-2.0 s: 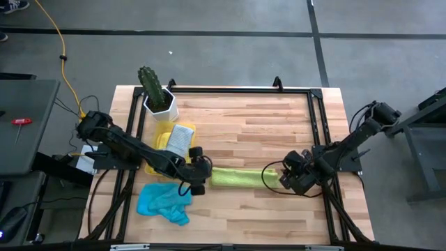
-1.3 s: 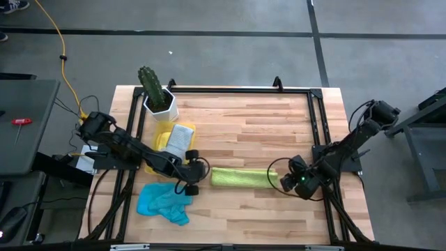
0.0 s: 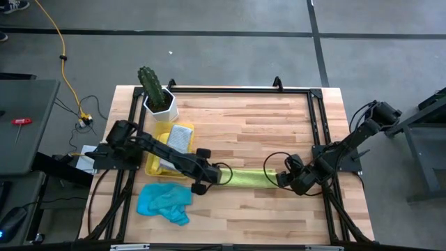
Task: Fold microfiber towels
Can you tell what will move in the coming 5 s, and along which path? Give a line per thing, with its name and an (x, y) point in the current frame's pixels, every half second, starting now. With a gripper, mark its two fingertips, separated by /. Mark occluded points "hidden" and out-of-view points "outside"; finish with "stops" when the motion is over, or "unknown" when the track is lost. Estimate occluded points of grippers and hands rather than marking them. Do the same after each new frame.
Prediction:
green microfiber towel: (245, 178) (248, 176) (250, 175) (253, 173) (258, 172) (255, 171) (248, 169) (242, 168) (241, 168) (241, 168) (244, 168)
robot's left gripper: (206, 171)/(206, 171) (209, 172)/(209, 172) (209, 172)/(209, 172) (217, 175)/(217, 175) (227, 175)/(227, 175) (231, 169)/(231, 169) (233, 171)/(233, 171) (233, 171)/(233, 171) (233, 171)/(233, 171) (227, 170)/(227, 170) (236, 165)/(236, 165)
robot's right gripper: (278, 180)/(284, 178) (274, 181)/(280, 179) (269, 180)/(275, 179) (286, 171)/(286, 171) (293, 171)/(293, 171) (275, 169)/(275, 169) (255, 170)/(255, 170) (240, 172)/(241, 172) (235, 171)/(239, 168) (246, 166)/(251, 160) (246, 167)/(250, 162)

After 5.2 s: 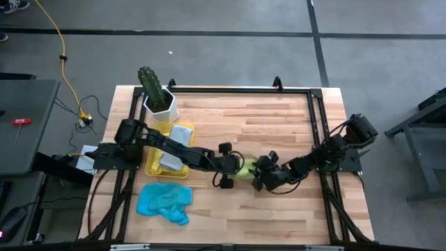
green microfiber towel: (247, 168) (248, 168) (248, 168) (248, 168) (248, 169) (241, 167) (200, 148) (163, 135) (160, 140) stops
robot's left gripper: (239, 167)/(239, 167) (237, 165)/(237, 165) (237, 166)/(237, 166) (245, 179)/(243, 185) (244, 167)/(243, 178) (238, 171)/(238, 172) (214, 157)/(214, 157) (159, 138)/(159, 138) (153, 139)/(153, 139) (160, 144)/(160, 144) (162, 146)/(164, 147)
robot's right gripper: (249, 169)/(252, 164) (250, 172)/(253, 166) (254, 156)/(258, 149) (263, 134)/(268, 128) stops

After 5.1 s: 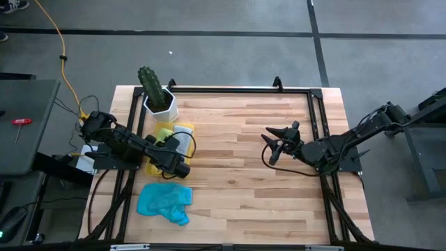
robot's left gripper: (162, 146)/(164, 147) (165, 142)/(170, 148) (166, 141)/(167, 142) (161, 147)/(161, 147) (165, 150)/(165, 150) (170, 137)/(170, 137) (171, 134)/(171, 134) (175, 130)/(175, 130) (155, 143)/(155, 143) (158, 152)/(158, 152) (160, 159)/(160, 159)

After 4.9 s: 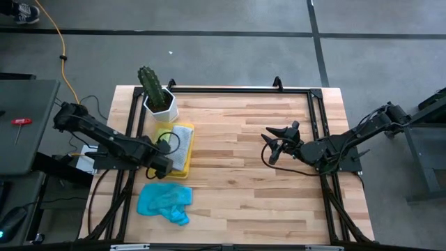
blue microfiber towel: (165, 202) (165, 202) (165, 202) (165, 202) (165, 202) (165, 202) (166, 202) (166, 202) (187, 193) (221, 177) (229, 173)
robot's left gripper: (159, 158)/(159, 158) (162, 157)/(162, 157) (170, 187)/(170, 188) (157, 210)/(157, 218) (151, 202)/(151, 213) (150, 200)/(150, 209) (151, 202)/(151, 206) (157, 202)/(157, 203) (212, 164)/(212, 164) (242, 147)/(242, 147) (215, 176)/(215, 176)

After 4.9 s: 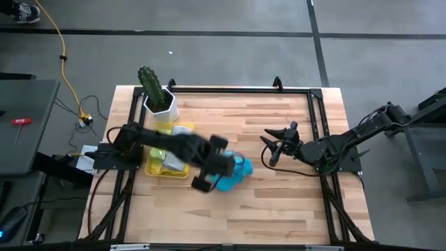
blue microfiber towel: (229, 172) (229, 177) (229, 178) (229, 178) (229, 178) (231, 171) (241, 145) (252, 119) (251, 121) (248, 131) (245, 140)
robot's left gripper: (217, 166)/(217, 166) (205, 201)/(205, 201) (208, 184)/(208, 184) (208, 185)/(208, 185) (208, 185)/(208, 185) (208, 178)/(208, 178) (210, 128)/(210, 128) (219, 93)/(219, 93) (217, 89)/(218, 90) (219, 137)/(219, 137) (215, 169)/(216, 170)
robot's right gripper: (261, 136)/(265, 130) (258, 146)/(260, 139) (255, 173)/(256, 166) (254, 197)/(253, 191) (254, 196)/(253, 190) (251, 187)/(251, 187) (266, 155)/(266, 155) (284, 111)/(284, 111) (286, 102)/(286, 102) (277, 135)/(277, 135) (273, 157)/(273, 157)

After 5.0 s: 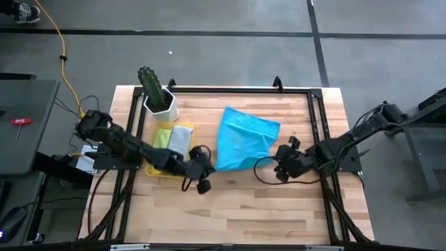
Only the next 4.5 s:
blue microfiber towel: (245, 140) (242, 144) (243, 144) (243, 145) (243, 147) (242, 153) (241, 161) (241, 166) (241, 170) (239, 162)
robot's left gripper: (215, 169)/(216, 170) (212, 177)/(212, 185) (216, 176)/(213, 184) (213, 180)/(210, 187) (213, 183)/(211, 186) (212, 190)/(212, 190) (213, 200)/(213, 200) (210, 203)/(210, 203) (211, 204)/(211, 204) (212, 178)/(212, 179)
robot's right gripper: (273, 157)/(273, 157) (271, 160)/(271, 160) (271, 161)/(271, 161) (272, 162)/(272, 162) (272, 165)/(272, 165) (278, 179)/(278, 179) (280, 194)/(280, 194) (280, 206)/(280, 206) (276, 209)/(276, 209) (270, 179)/(270, 179)

